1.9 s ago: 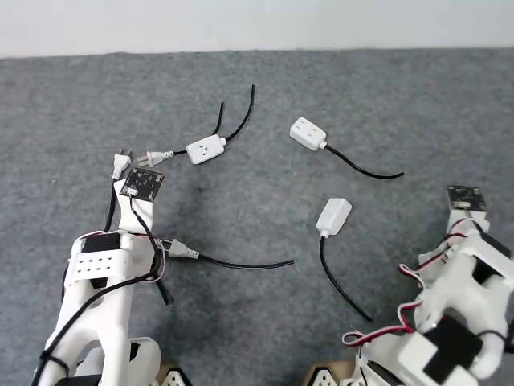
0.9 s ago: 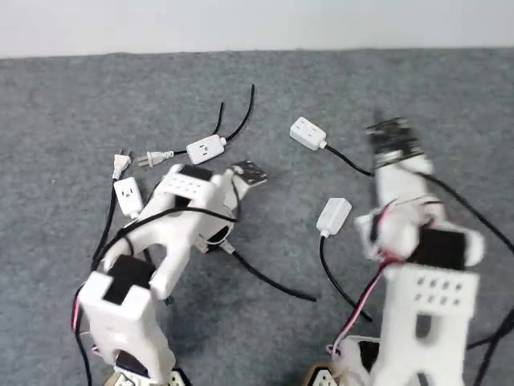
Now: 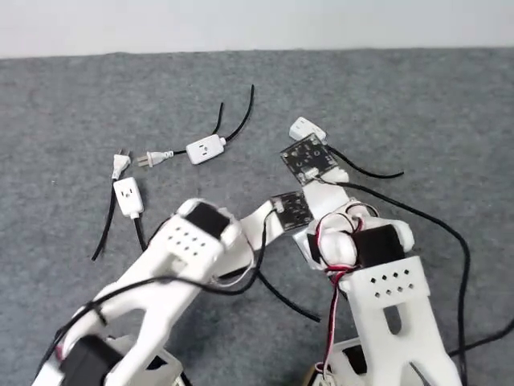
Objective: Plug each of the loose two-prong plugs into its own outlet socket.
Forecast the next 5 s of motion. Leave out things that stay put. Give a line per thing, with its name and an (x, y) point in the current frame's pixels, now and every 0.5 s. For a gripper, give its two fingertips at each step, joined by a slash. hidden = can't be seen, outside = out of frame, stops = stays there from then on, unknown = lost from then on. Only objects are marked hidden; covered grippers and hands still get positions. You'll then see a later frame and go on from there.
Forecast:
white outlet socket with black cord: hidden (334, 217) (334, 217) (334, 217) (333, 217) (330, 217) (330, 218) (339, 220) (309, 220) (299, 205) (316, 223)
left gripper: (245, 240)/(251, 249) (250, 241)/(258, 250) (262, 211)/(279, 215) (314, 200)/(341, 205) (318, 205)/(345, 210) (318, 209)/(342, 215) (319, 211)/(341, 217) (330, 214)/(349, 223) (306, 211)/(316, 228) (296, 195)/(308, 211) (312, 214)/(325, 230)
right gripper: (325, 219)/(337, 214) (337, 211)/(350, 209) (407, 212)/(419, 215) (427, 222)/(439, 225) stops

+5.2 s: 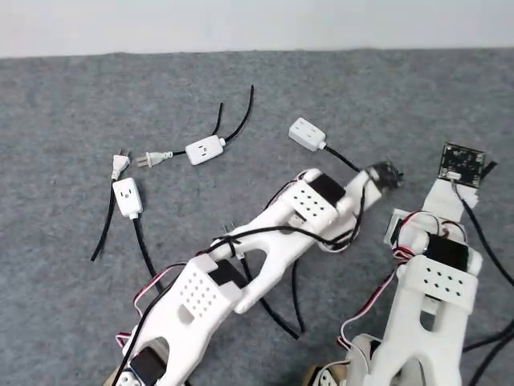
white outlet socket with black cord: (323, 231) (326, 233) (330, 236) (333, 239) (342, 241) (350, 244) (350, 244) (350, 244) (349, 240) (353, 272) (329, 258)
left gripper: (318, 222)/(332, 238) (321, 225)/(335, 240) (324, 227)/(339, 242) (327, 230)/(342, 244) (338, 243)/(353, 258) (349, 256)/(363, 272) (344, 245)/(359, 262) (335, 227)/(353, 244) (340, 232)/(356, 249) (346, 264)/(360, 279) (322, 250)/(337, 265)
right gripper: (426, 225)/(438, 228) (427, 226)/(439, 229) (429, 227)/(441, 230) (430, 228)/(443, 231) (455, 241)/(467, 246) (480, 254)/(491, 261) (478, 252)/(488, 258) (474, 249)/(484, 254) (470, 247)/(480, 253) stops

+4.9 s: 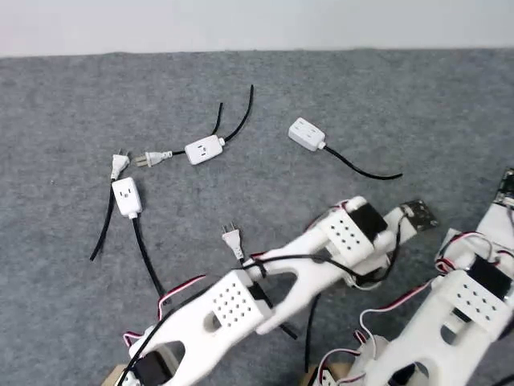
white outlet socket with black cord: (345, 272) (263, 202) (255, 182) (259, 191) (262, 199) (264, 201) (269, 202) (283, 207) (298, 211) (301, 204) (301, 204)
left gripper: (339, 264)/(353, 279) (255, 195)/(273, 207) (246, 179)/(266, 183) (249, 187)/(269, 191) (252, 195)/(272, 199) (254, 196)/(274, 199) (258, 196)/(278, 200) (274, 201)/(293, 206) (289, 205)/(308, 212) (292, 204)/(316, 222) (296, 209)/(321, 227)
right gripper: (470, 247)/(480, 253) (457, 245)/(468, 250) (432, 244)/(444, 247) (430, 244)/(442, 248) (428, 245)/(440, 248) (426, 245)/(438, 248) stops

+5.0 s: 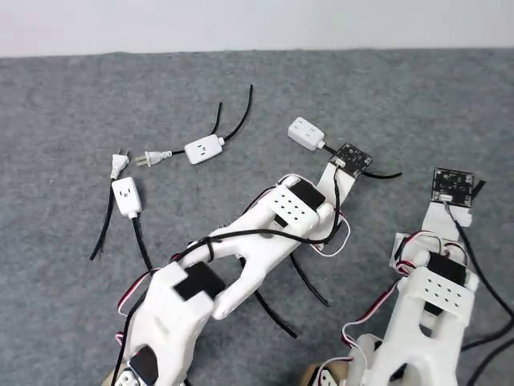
white outlet socket with black cord: (301, 204) (301, 204) (302, 205) (303, 206) (303, 206) (303, 206) (307, 205) (315, 204) (323, 200) (323, 195) (325, 192)
left gripper: (296, 209)/(321, 227) (302, 244)/(321, 263) (300, 257)/(318, 276) (284, 261)/(304, 279) (259, 259)/(282, 275) (255, 260)/(279, 274) (255, 268)/(279, 282) (265, 269)/(290, 284) (282, 261)/(306, 275) (283, 256)/(307, 269) (280, 251)/(303, 263)
right gripper: (422, 245)/(434, 249) (422, 245)/(434, 249) (420, 235)/(436, 238) (392, 221)/(412, 224) (348, 204)/(372, 208) (318, 200)/(345, 206) (305, 200)/(331, 205) (305, 199)/(329, 203) (314, 194)/(335, 196) (314, 185)/(335, 184) (317, 179)/(337, 177)

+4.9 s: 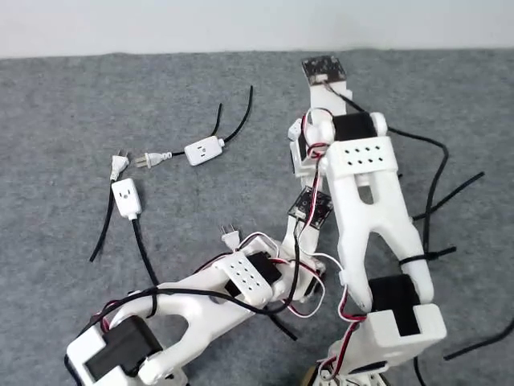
white outlet socket with black cord: (323, 191) (332, 197) (342, 202) (352, 207) (361, 203) (361, 203) (361, 203) (363, 203) (365, 198) (360, 189) (356, 181)
left gripper: (284, 253)/(308, 265) (265, 245)/(287, 258) (245, 237)/(266, 251) (226, 229)/(246, 244) (206, 244)/(226, 257) (216, 222)/(234, 238) (304, 200)/(314, 220) (331, 191)/(338, 213) (345, 192)/(351, 213) (341, 190)/(345, 209) (336, 188)/(340, 206)
right gripper: (315, 178)/(336, 175) (326, 185)/(344, 188) (336, 192)/(352, 202) (347, 199)/(360, 216) (359, 194)/(377, 201) (427, 195)/(448, 203) (477, 240)/(490, 249) (474, 244)/(486, 253) stops

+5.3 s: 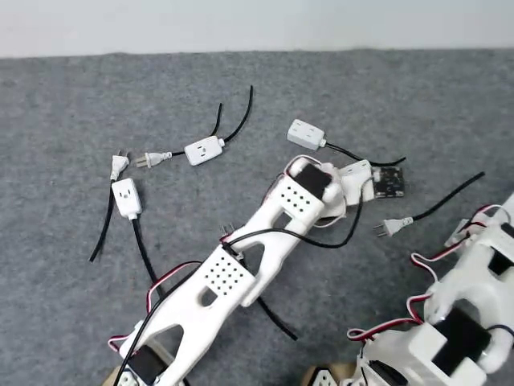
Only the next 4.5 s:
white outlet socket with black cord: (353, 175) (353, 176) (353, 177) (349, 175) (332, 177) (321, 181) (319, 183) (319, 183) (315, 183) (310, 213)
left gripper: (333, 187)/(337, 203) (326, 182)/(331, 198) (320, 179)/(327, 194) (315, 179)/(324, 192) (301, 186)/(313, 198) (290, 204)/(306, 215) (281, 188)/(300, 206) (286, 191)/(303, 209) (288, 194)/(299, 205) (290, 223)/(302, 232)
right gripper: (471, 247)/(483, 256) (471, 247)/(483, 256) (471, 247)/(483, 256) (471, 247)/(483, 256) (470, 247)/(483, 256) (453, 239)/(466, 248) (430, 235)/(444, 242) stops

